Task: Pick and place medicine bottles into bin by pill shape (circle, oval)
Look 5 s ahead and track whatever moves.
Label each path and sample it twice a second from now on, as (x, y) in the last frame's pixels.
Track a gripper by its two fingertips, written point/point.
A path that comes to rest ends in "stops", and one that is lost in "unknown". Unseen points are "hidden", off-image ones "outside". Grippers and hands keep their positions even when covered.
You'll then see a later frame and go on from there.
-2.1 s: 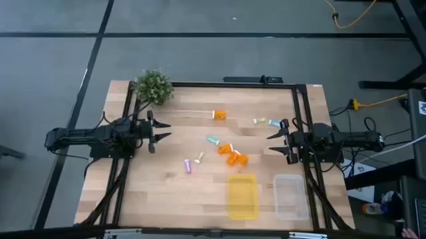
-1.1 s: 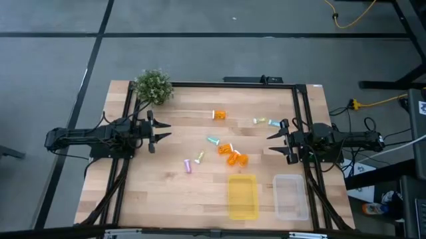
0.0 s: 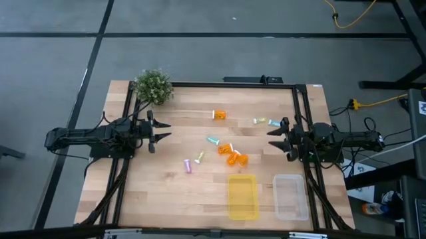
robot's right gripper: (268, 141)/(267, 133) (277, 115)/(277, 110) (274, 116)/(275, 111) (277, 116)/(273, 114) (265, 112)/(271, 109) (277, 122)/(286, 120) (273, 123)/(280, 119) (273, 126)/(279, 121) (270, 129)/(276, 124) (271, 129)/(274, 127) (267, 129)/(271, 127)

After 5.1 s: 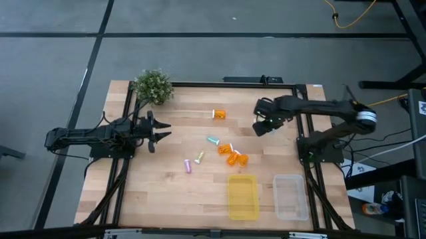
light blue tube: (272, 128) (279, 154) (286, 183) (283, 183) (281, 184) stops
robot's right gripper: (267, 130)/(270, 128) (278, 155)/(282, 154) (282, 184)/(287, 183) (281, 188)/(288, 187) (272, 187)/(280, 186) (257, 159)/(264, 159) (252, 133)/(258, 132) (256, 113)/(262, 111) (258, 120)/(262, 116) (259, 123)/(261, 117) (259, 124)/(263, 120)

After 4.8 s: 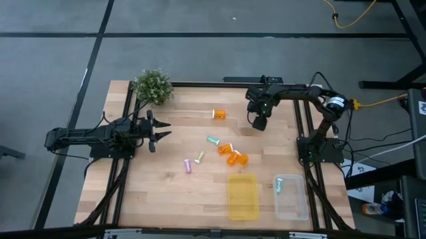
pale yellow tube: hidden hidden (262, 125) hidden hidden hidden (297, 208) stops
robot's left gripper: (171, 126)/(172, 132) (171, 126)/(172, 132) (171, 126)/(172, 132) (171, 126)/(172, 132) (171, 126)/(172, 132) (171, 126)/(172, 132) (171, 126)/(172, 132) (171, 123)/(171, 129) (167, 114)/(167, 120) (180, 137)/(180, 143) (179, 159)/(178, 166)
robot's right gripper: (260, 124)/(262, 119) (258, 125)/(261, 123) (263, 129)/(266, 128) (266, 146)/(269, 144) (281, 176)/(285, 175) (286, 185)/(294, 184) (285, 184)/(293, 184) (268, 163)/(275, 163) (266, 159)/(274, 158) (265, 158)/(273, 158) (268, 164)/(275, 164)

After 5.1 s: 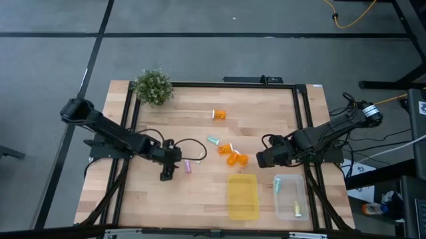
teal tube: (213, 140) (213, 140) hidden hidden hidden (218, 129) (217, 133) hidden hidden hidden hidden
pale yellow tube: (200, 157) (200, 157) (208, 152) (216, 148) (224, 143) (224, 143) (225, 144) (227, 147) (228, 149) (228, 149) hidden
pink tube: (188, 166) (188, 166) (200, 161) (212, 157) (224, 152) (224, 152) (224, 152) (224, 152) (224, 152) (224, 152) hidden
orange pill bottle: (219, 115) (219, 115) (219, 115) (219, 115) (219, 115) (220, 115) (232, 128) (234, 130) (233, 129) (236, 131) hidden
orange pill bottle: (226, 149) (226, 149) (231, 146) (235, 144) (240, 142) stops
robot's left gripper: (178, 161)/(178, 167) (178, 165)/(179, 171) (200, 155)/(201, 161) (228, 152)/(229, 158) (212, 121)/(214, 126) (207, 102)/(211, 106) (223, 132)/(226, 137) (218, 137)/(221, 142) (206, 127)/(207, 132) (210, 135)/(210, 141) (223, 145)/(223, 150)

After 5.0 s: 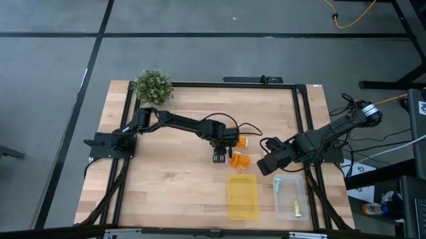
teal tube: hidden hidden hidden hidden hidden (260, 162) (272, 148) hidden hidden hidden hidden
robot's left gripper: (223, 145)/(223, 150) (227, 149)/(227, 155) (226, 152)/(226, 158) (226, 151)/(226, 154) (247, 150)/(247, 152) (264, 161)/(264, 162) (256, 164)/(256, 165) (228, 145)/(228, 147) (197, 132)/(197, 135) (186, 129)/(186, 131) (181, 144)/(180, 146)
robot's right gripper: (267, 167)/(273, 164) (266, 168)/(272, 165) (271, 173)/(277, 170) (269, 165)/(273, 160) (267, 162)/(270, 156) (268, 166)/(264, 155) (271, 166)/(268, 156) (276, 138)/(280, 134) (280, 135)/(288, 134) (277, 135)/(284, 135) (275, 133)/(283, 133)

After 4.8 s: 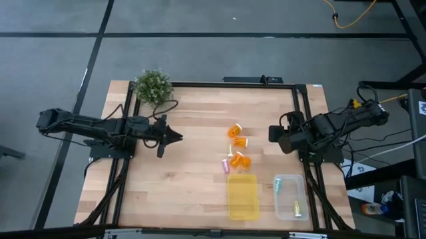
robot's left gripper: (183, 137)/(183, 139) (178, 142)/(177, 144) (174, 141)/(173, 144) (172, 141)/(171, 143) (171, 141)/(171, 143) (172, 141)/(171, 143) (172, 142)/(171, 144) (172, 142)/(171, 144) (172, 142)/(172, 144) (179, 141)/(179, 143) (179, 139)/(179, 141)
robot's right gripper: (276, 133)/(284, 134) (274, 134)/(281, 134) (271, 143)/(279, 143) (282, 146)/(289, 145) (284, 142)/(290, 141) (283, 149)/(289, 148) (278, 146)/(283, 145) (278, 145)/(282, 144) (269, 152)/(274, 151) (286, 185)/(292, 185) (288, 193)/(295, 193)

